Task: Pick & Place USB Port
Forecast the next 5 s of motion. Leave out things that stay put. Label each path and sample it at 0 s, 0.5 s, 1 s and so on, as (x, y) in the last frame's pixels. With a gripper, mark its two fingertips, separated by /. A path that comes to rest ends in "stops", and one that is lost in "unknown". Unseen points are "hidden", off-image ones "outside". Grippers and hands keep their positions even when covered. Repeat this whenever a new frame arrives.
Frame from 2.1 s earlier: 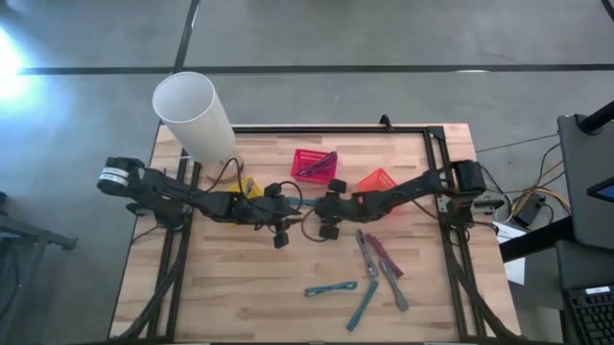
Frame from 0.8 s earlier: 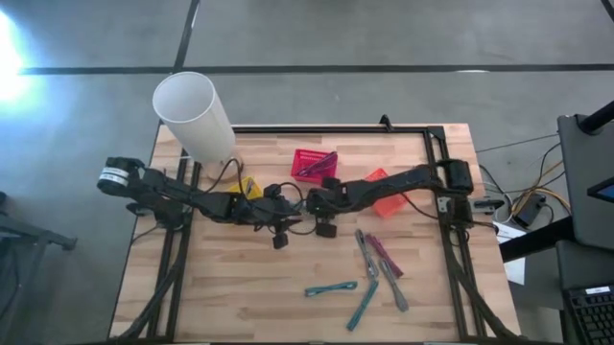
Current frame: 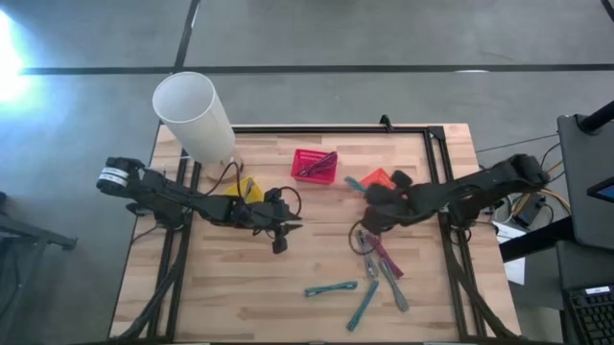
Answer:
teal plastic knife: (367, 193) (382, 193) stops
teal plastic utensil: (331, 288) (331, 288) (331, 288) (331, 288) (331, 288) (331, 288) (331, 288) (331, 288) (331, 288) (331, 284) (352, 247)
robot's right gripper: (372, 197)/(372, 197) (389, 196)/(389, 196) (382, 196)/(382, 196) (387, 197)/(387, 197) (382, 199)/(385, 195) (356, 217)/(358, 212) (343, 269)/(341, 258) (335, 300)/(332, 289) (336, 293)/(335, 284) (335, 285)/(335, 284) (351, 254)/(351, 253)

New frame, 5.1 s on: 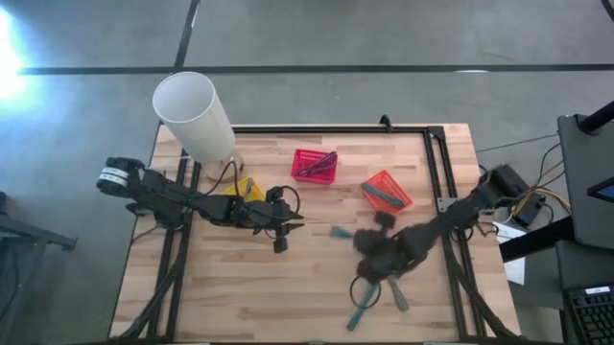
teal plastic utensil: (358, 239) (383, 197) (384, 196) stops
teal plastic utensil: (363, 306) (363, 306) (363, 306) (363, 306) (363, 306) (363, 306) (363, 306) (363, 306) (363, 306) (359, 299) (358, 269)
robot's right gripper: (361, 242)/(361, 242) (384, 203)/(385, 203) (389, 194)/(389, 193) (387, 194)/(387, 193) (388, 196)/(390, 193) (378, 201)/(381, 194) (353, 249)/(352, 240) (363, 291)/(358, 279) (370, 309)/(366, 299) (369, 306)/(369, 306) (356, 258)/(356, 258)

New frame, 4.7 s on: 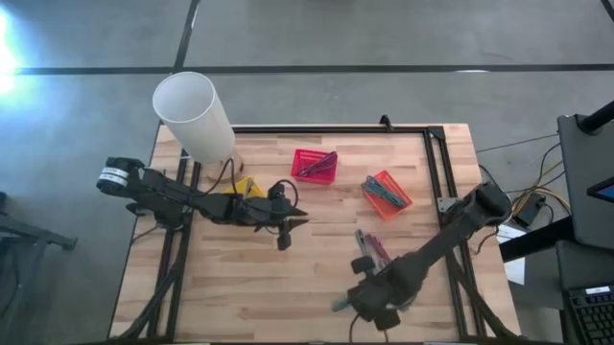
teal plastic utensil: (357, 295) (359, 252) (362, 208) (367, 192) (375, 195) (383, 197) stops
robot's right gripper: (364, 299)/(364, 298) (348, 237)/(348, 237) (346, 203)/(346, 202) (375, 188)/(375, 188) (381, 199)/(381, 199) (384, 202)/(387, 198) (373, 207)/(376, 200) (367, 229)/(370, 223) (359, 255)/(363, 249) (367, 257)/(371, 251) (363, 258)/(367, 252)

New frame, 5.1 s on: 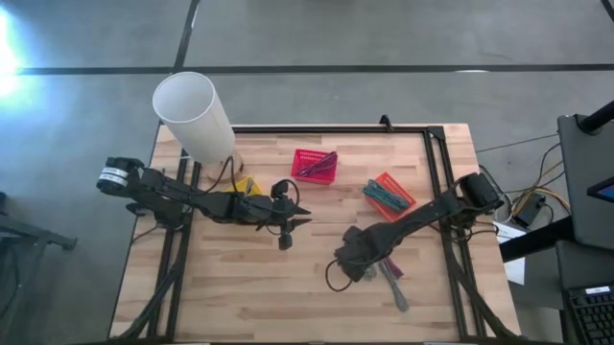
gray plastic utensil: (364, 256) (364, 255) (347, 244) (344, 224) (341, 222) (338, 225) (335, 227) (333, 227) (324, 224) (285, 201) (254, 187)
robot's left gripper: (310, 212)/(311, 218) (310, 212)/(311, 218) (309, 212)/(310, 219) (309, 212)/(310, 219) (327, 222)/(327, 228) (333, 220)/(334, 226) (333, 221)/(334, 227) (333, 224)/(333, 224) (332, 226)/(332, 226) (301, 210)/(301, 210) (255, 183)/(255, 183)
robot's right gripper: (361, 259)/(366, 253) (364, 256)/(368, 252) (350, 243)/(351, 242) (345, 226)/(346, 225) (338, 225)/(339, 223) (337, 228)/(337, 226) (332, 231)/(332, 229) (331, 229)/(331, 227) (330, 234)/(331, 226) stops

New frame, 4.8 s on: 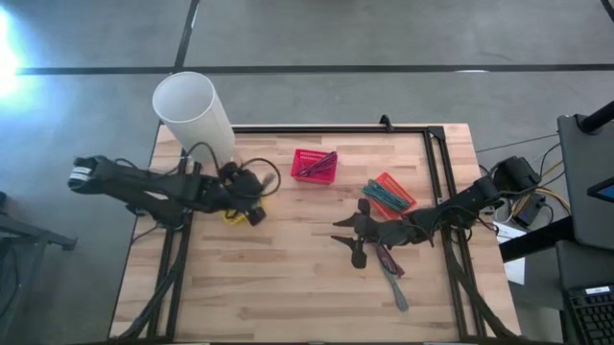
gray plastic utensil: (261, 187) (245, 187) (244, 193) (242, 197) stops
robot's left gripper: (264, 187)/(264, 187) (249, 182)/(249, 182) (245, 186)/(245, 186) (244, 189)/(246, 191) (246, 183)/(251, 188) (269, 179)/(272, 184) stops
robot's right gripper: (331, 236)/(333, 225) (331, 236)/(333, 225) (331, 236)/(333, 225) (331, 236)/(333, 226) (331, 238)/(332, 227) (354, 251)/(358, 242) (374, 274)/(379, 268) (384, 275)/(391, 270) (383, 275)/(390, 271) (385, 272)/(390, 269) (387, 271)/(392, 268)

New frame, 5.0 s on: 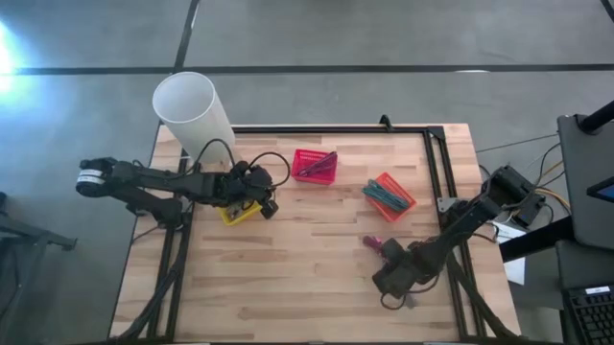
gray plastic utensil: (396, 286) (372, 272) (362, 218) (336, 219) (324, 220) (321, 220) stops
robot's left gripper: (272, 182)/(275, 187) (276, 183)/(279, 187) (293, 194)/(294, 200) (307, 204)/(307, 210) (318, 211)/(319, 217) (317, 215)/(317, 221) (318, 214)/(319, 220) (319, 214)/(319, 220) (318, 212)/(318, 224) (326, 210)/(326, 223) (327, 212)/(327, 215)
robot's right gripper: (387, 271)/(392, 268) (361, 266)/(361, 266) (354, 214)/(355, 214) (331, 212)/(331, 212) (314, 215)/(314, 215) (315, 216)/(315, 215) (317, 213)/(317, 212) stops

